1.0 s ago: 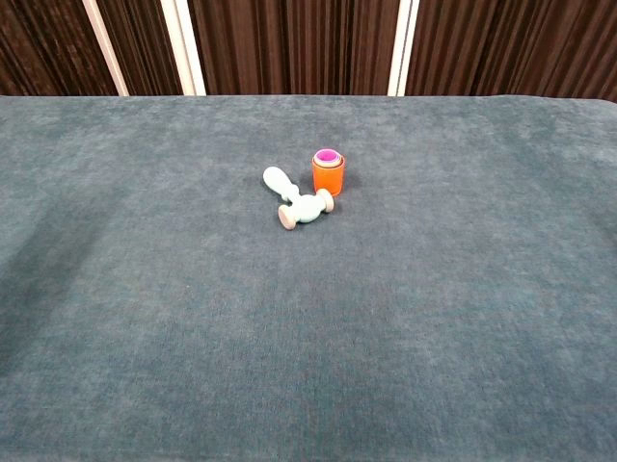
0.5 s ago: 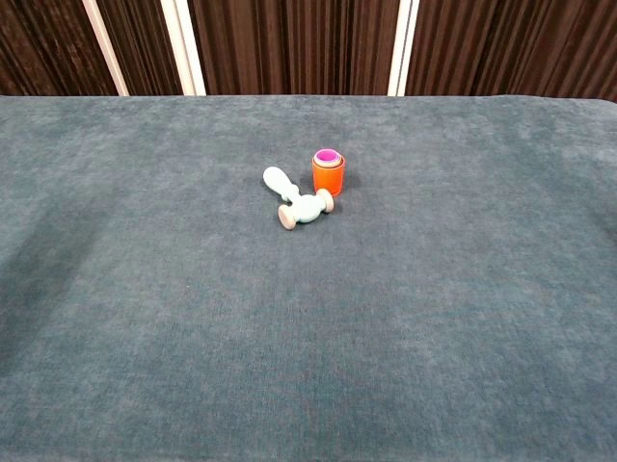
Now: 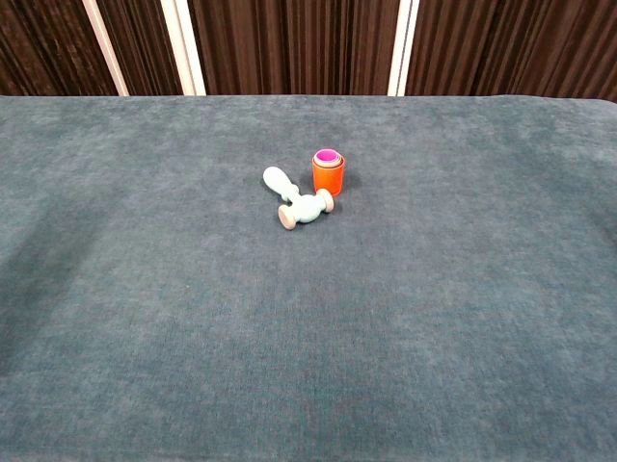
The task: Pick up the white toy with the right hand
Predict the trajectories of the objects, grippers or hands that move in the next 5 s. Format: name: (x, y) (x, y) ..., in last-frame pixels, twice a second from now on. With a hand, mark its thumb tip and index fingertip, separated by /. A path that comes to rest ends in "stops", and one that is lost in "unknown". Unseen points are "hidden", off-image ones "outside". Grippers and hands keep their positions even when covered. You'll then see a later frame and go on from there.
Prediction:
white toy hammer: (299, 198) (299, 198) (299, 198) (299, 198) (299, 198) (299, 198) (299, 198) (300, 200) (301, 208) (309, 205) (354, 135)
orange nested cups: (328, 173) (328, 173) (328, 173) (328, 173) (328, 173) (328, 173) (328, 173) (330, 173) (334, 174) hidden (352, 175)
right robot hand: outside outside (613, 157)/(559, 45) (458, 183)/(414, 85) (372, 223)/(333, 142) (346, 232)/(316, 169) (331, 227)/(307, 182) (324, 239)/(298, 190) (316, 244)/(296, 199) (310, 227)/(299, 194) (356, 152)/(346, 124)

